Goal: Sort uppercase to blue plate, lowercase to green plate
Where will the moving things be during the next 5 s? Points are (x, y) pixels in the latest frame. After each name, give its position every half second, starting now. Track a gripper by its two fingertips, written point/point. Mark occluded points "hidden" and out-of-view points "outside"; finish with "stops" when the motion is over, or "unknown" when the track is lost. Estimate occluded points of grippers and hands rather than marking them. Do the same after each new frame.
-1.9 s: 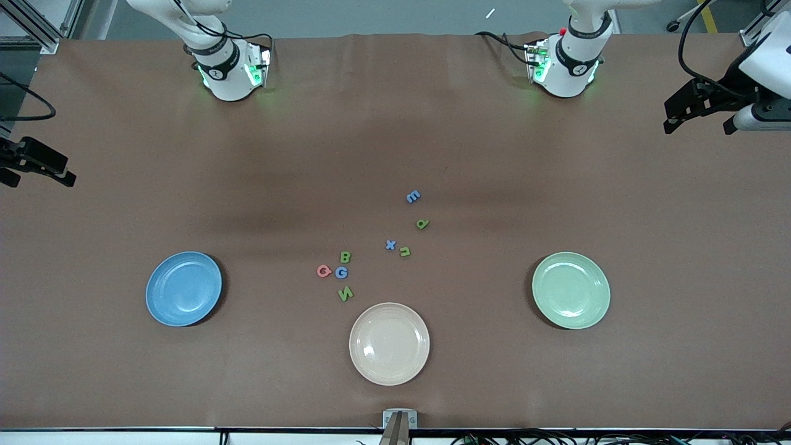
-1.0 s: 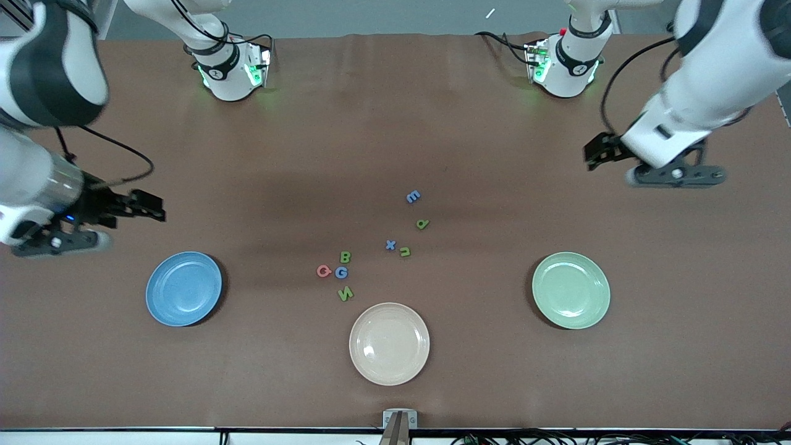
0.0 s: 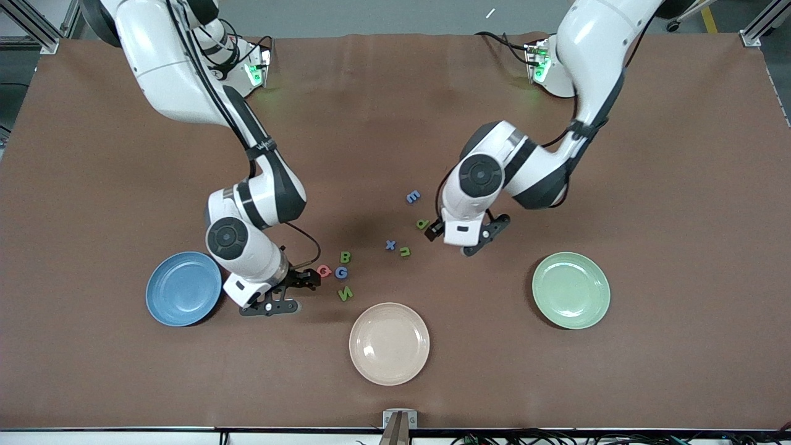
red letter Q: (324, 271) hidden (324, 271) (320, 274) (315, 279) (305, 285) (246, 289) (188, 294) (169, 296) stops
green letter p: (421, 224) hidden hidden hidden hidden hidden hidden hidden hidden (552, 295) (552, 295)
robot's left gripper: (436, 232)/(462, 210) (419, 235)/(438, 216) (418, 229)/(435, 212) (418, 228)/(432, 214) (424, 230)/(433, 223) (470, 267)/(480, 259) (546, 288)/(557, 279) (549, 291)/(567, 277) (493, 269)/(521, 250) (425, 227)/(450, 208) (410, 207)/(430, 191)
robot's right gripper: (279, 290)/(314, 287) (304, 277)/(337, 275) (307, 272)/(334, 271) (308, 270)/(333, 268) (313, 271)/(328, 270) (297, 283)/(309, 282) (196, 303)/(209, 300) (164, 290)/(177, 285) (176, 298)/(201, 288) (257, 309)/(285, 295) (323, 312)/(349, 295)

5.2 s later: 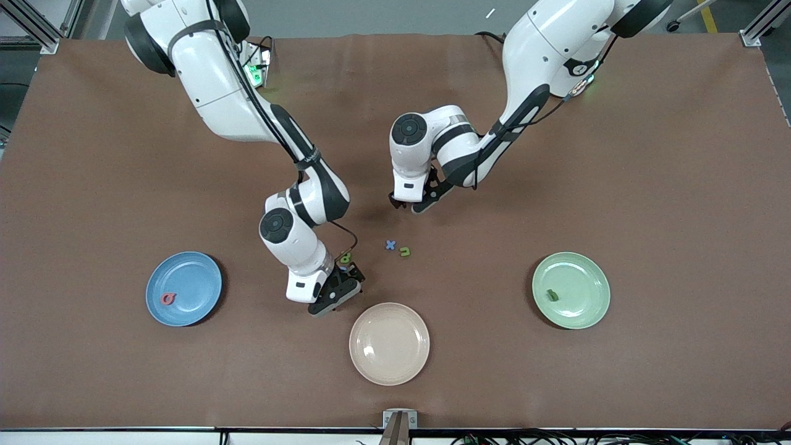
robot's left gripper: (406, 203)/(426, 188) (409, 205)/(425, 192) (409, 203)/(419, 195) (418, 218)/(428, 210) (480, 258)/(491, 250) (561, 280)/(574, 273) (560, 279)/(590, 264) (470, 262)/(492, 247) (413, 251)/(431, 241) (401, 253)/(415, 245) (401, 256)/(418, 249)
robot's right gripper: (335, 308)/(360, 292) (339, 304)/(364, 289) (336, 305)/(358, 292) (342, 303)/(352, 297) (300, 326)/(311, 321) (203, 315)/(214, 309) (196, 297)/(207, 291) (196, 304)/(226, 291) (283, 283)/(315, 283) (319, 277)/(349, 283) (327, 275)/(353, 280)

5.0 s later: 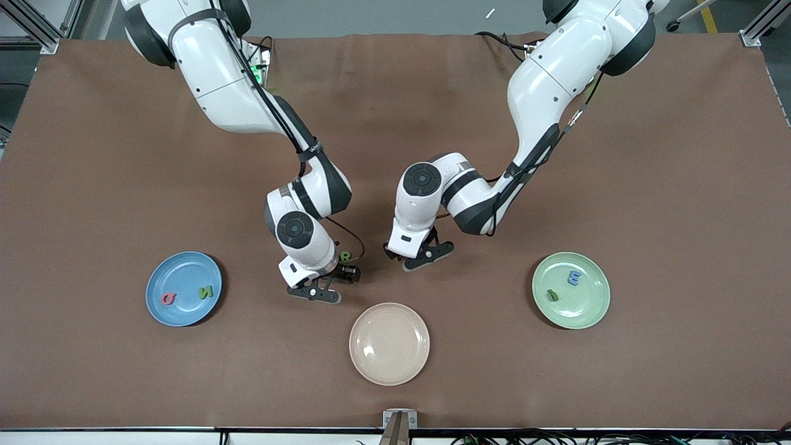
robot's left gripper: (401, 256)/(418, 249) (401, 256)/(417, 250) (400, 256)/(416, 249) (402, 255)/(416, 250) (404, 254)/(413, 250) (428, 262)/(438, 257) (510, 273)/(520, 269) (551, 278)/(562, 272) (531, 279)/(559, 261) (447, 262)/(472, 243) (402, 251)/(423, 235)
robot's right gripper: (327, 275)/(353, 280) (336, 275)/(350, 278) (323, 284)/(334, 287) (220, 306)/(232, 305) (178, 303)/(191, 301) (171, 299)/(194, 292) (219, 289)/(252, 286) (297, 269)/(330, 272) (327, 258)/(357, 261) (334, 255)/(355, 257) (339, 256)/(350, 257)

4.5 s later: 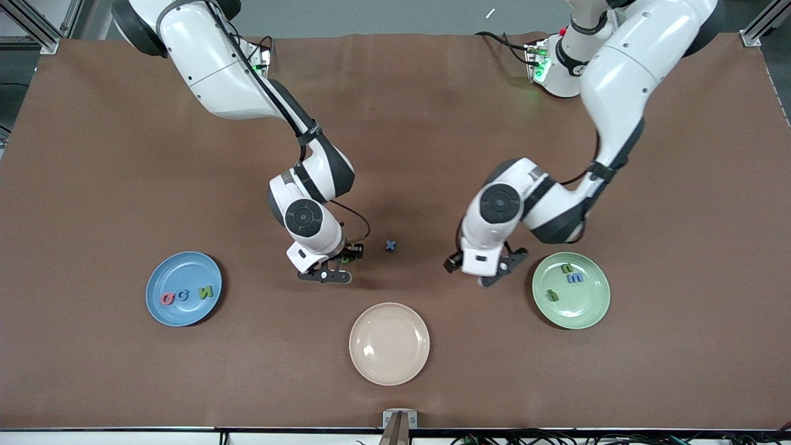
green letter B: (345, 257) hidden hidden hidden hidden hidden (182, 282) stops
robot's left gripper: (453, 264)/(478, 245) (404, 250)/(425, 234) (395, 257)/(409, 241) (395, 258)/(403, 239) (394, 251)/(398, 231) (393, 249)/(397, 229) (387, 247)/(390, 231) (387, 245)/(389, 235) (393, 249)/(395, 241) (421, 256)/(424, 247) (490, 276)/(496, 268)
robot's right gripper: (333, 255)/(355, 257) (339, 256)/(350, 257) (321, 266)/(330, 267) (231, 292)/(242, 291) (175, 297)/(184, 294) (171, 281)/(181, 278) (160, 282)/(187, 275) (106, 298)/(144, 291) (54, 246)/(100, 242) (41, 232)/(90, 228) (38, 207)/(88, 202)

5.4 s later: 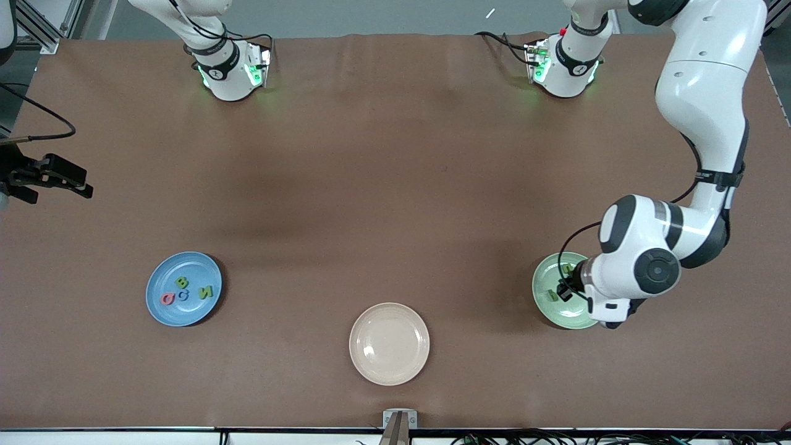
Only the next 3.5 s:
robot's left gripper: (565, 281)/(572, 275) (565, 288)/(587, 269) (599, 289)/(635, 269) (640, 225)/(690, 211) (687, 168)/(746, 164) (683, 143)/(740, 141) (680, 142)/(736, 140) (669, 140)/(724, 139)
robot's right gripper: (40, 198)/(90, 193) (43, 200)/(93, 195) (29, 184)/(79, 180) (20, 155)/(72, 151) (15, 167)/(67, 163) (19, 166)/(71, 162) (20, 163)/(73, 159) (28, 158)/(79, 156)

